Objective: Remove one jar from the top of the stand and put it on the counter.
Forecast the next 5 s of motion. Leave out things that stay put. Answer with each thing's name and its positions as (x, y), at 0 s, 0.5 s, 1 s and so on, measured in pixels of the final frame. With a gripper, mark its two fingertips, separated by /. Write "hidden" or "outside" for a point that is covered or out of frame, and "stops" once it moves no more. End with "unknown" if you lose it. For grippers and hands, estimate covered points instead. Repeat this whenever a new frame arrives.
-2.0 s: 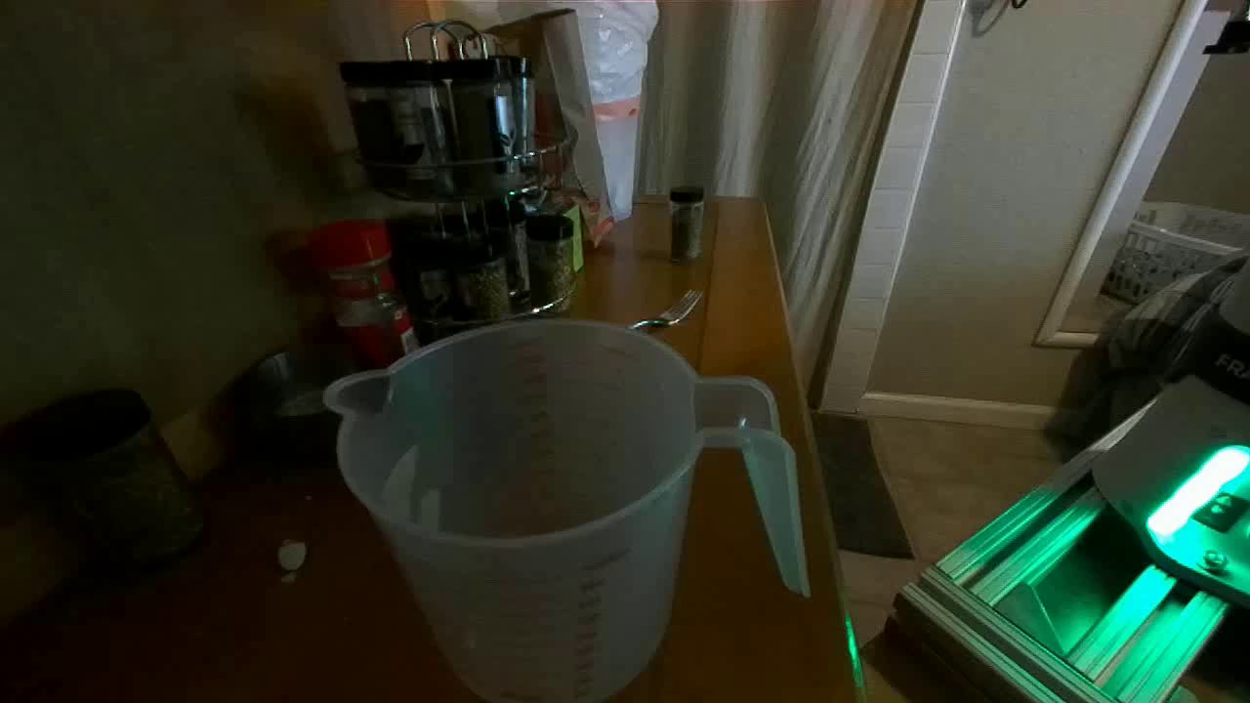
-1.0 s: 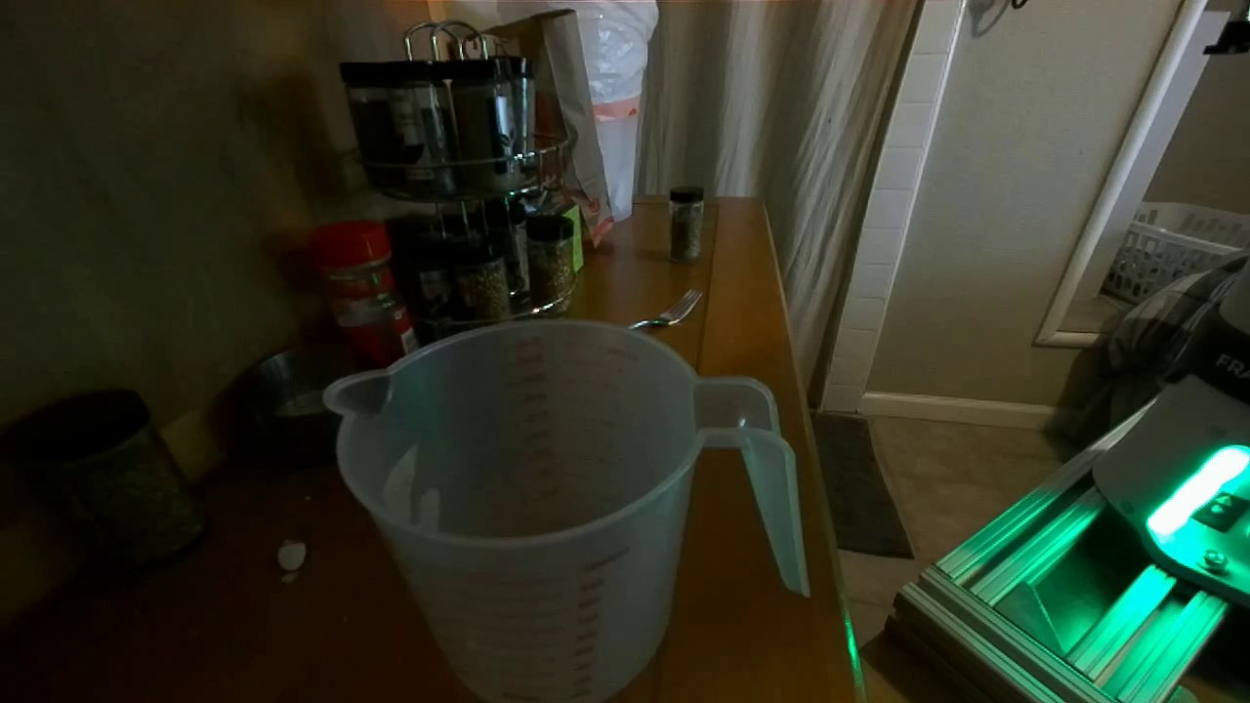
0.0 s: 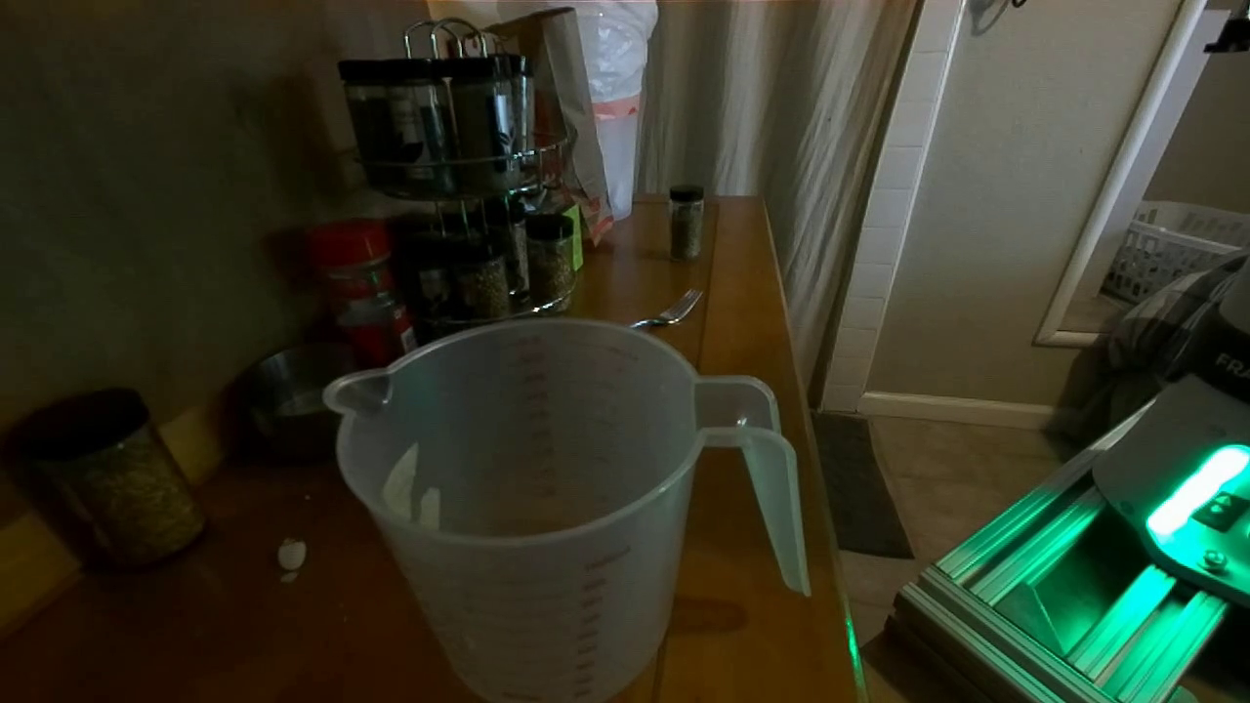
gripper: outside outside outside (532, 9)/outside (528, 18)/(564, 3) (521, 47)/(563, 37) (500, 64)/(543, 52) (488, 62)/(531, 48) (483, 53)/(528, 36) (491, 75)/(537, 60) (500, 97)/(535, 87)

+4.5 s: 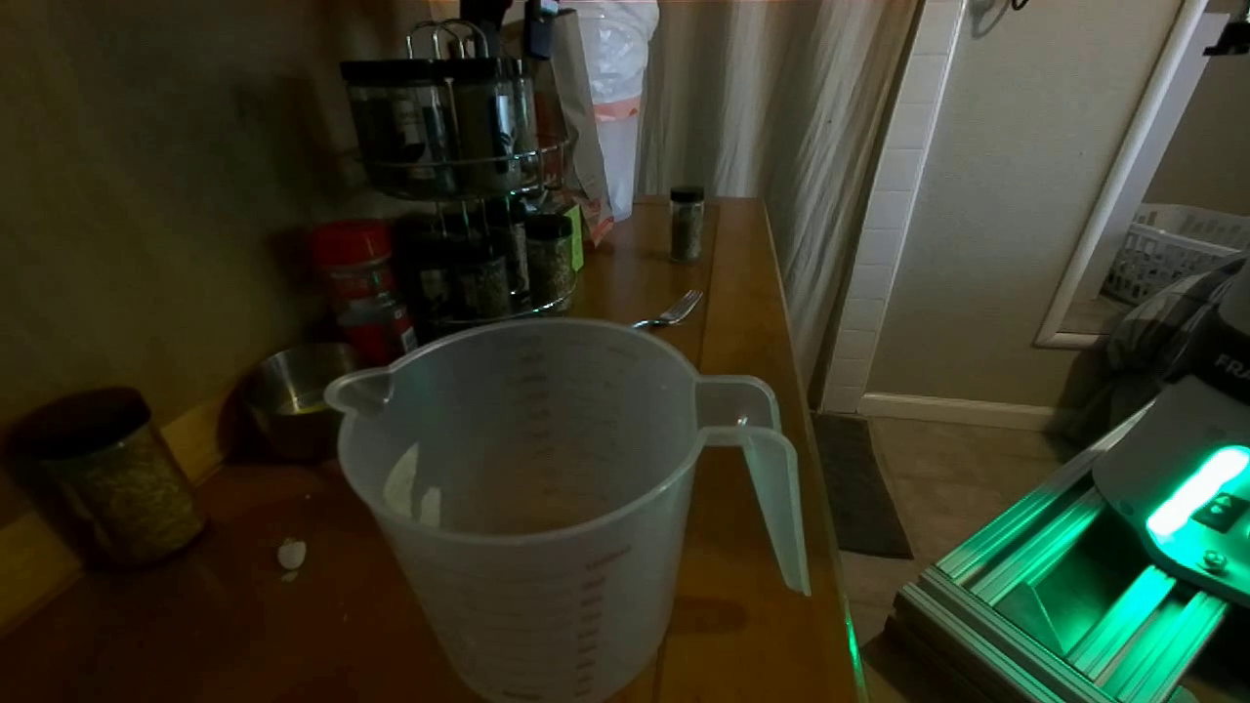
glass spice jar with black lid: (512, 107) (508, 85) (504, 63) (553, 34) (639, 0) (688, 34) (738, 68) (750, 111) (750, 166) (739, 180) (727, 194)
gripper: (491, 77)/(537, 62) (501, 98)/(534, 88) (498, 83)/(524, 76) outside outside (722, 48)/(719, 46) (740, 52)/(734, 50) (755, 97)/(744, 99) (754, 151)/(743, 154) (740, 158)/(729, 164) (731, 193)/(720, 200)

